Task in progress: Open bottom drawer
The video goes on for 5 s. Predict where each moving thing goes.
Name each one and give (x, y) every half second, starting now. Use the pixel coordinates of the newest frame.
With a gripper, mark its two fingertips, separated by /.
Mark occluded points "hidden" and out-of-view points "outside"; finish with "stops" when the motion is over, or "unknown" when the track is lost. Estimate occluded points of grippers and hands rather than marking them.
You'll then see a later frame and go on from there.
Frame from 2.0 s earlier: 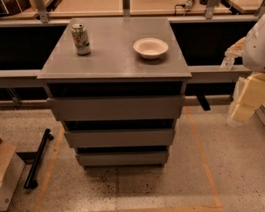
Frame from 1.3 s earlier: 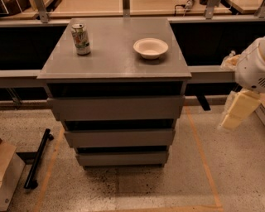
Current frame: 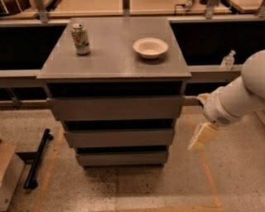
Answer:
robot gripper with yellow fingers: (192, 149)/(198, 97) (184, 155)/(190, 105) (180, 159)/(186, 112) (177, 163)/(183, 118) (171, 166)/(175, 126) (166, 169)/(170, 131) (165, 170)/(169, 135) (164, 172)/(169, 138) (161, 174)/(167, 142) (158, 174)/(166, 143) (156, 174)/(165, 145)

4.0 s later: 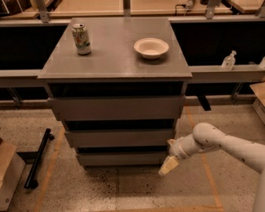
robot gripper with yellow fingers: (161, 174)/(167, 142) (158, 174)/(166, 143) (156, 174)/(165, 145) (153, 174)/(163, 146) (151, 173)/(161, 148) (149, 171)/(158, 148) (147, 170)/(156, 148) (145, 170)/(154, 149) (145, 169)/(155, 149) (145, 168)/(155, 149) (145, 167)/(154, 150)

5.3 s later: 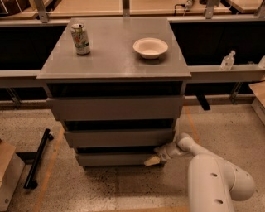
grey bottom drawer: (122, 156) (122, 158) (122, 159) (122, 159) (122, 159) (122, 159) (122, 159) (122, 160) (122, 163) (122, 167) (122, 167)
robot gripper with yellow fingers: (146, 164)/(152, 151) (147, 163)/(150, 156) (147, 164)/(149, 159) (147, 160)/(148, 156) (145, 163)/(152, 150) (146, 168)/(156, 150) (145, 170)/(156, 152) (145, 170)/(153, 155) (149, 172)/(152, 164) (153, 177)/(152, 174) (155, 178)/(154, 175)

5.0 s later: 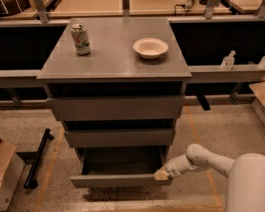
grey bottom drawer: (122, 167) (122, 167) (122, 167) (122, 167) (122, 167) (122, 168) (122, 171) (122, 174) stops
robot gripper with yellow fingers: (155, 178)/(154, 175) (152, 170)/(151, 167) (149, 171)/(153, 160) (147, 177)/(156, 157) (147, 184)/(157, 163) (147, 190)/(157, 170) (149, 191)/(154, 178) (150, 190)/(151, 184) (151, 183)/(151, 179) (152, 172)/(151, 169) (152, 161)/(151, 159)

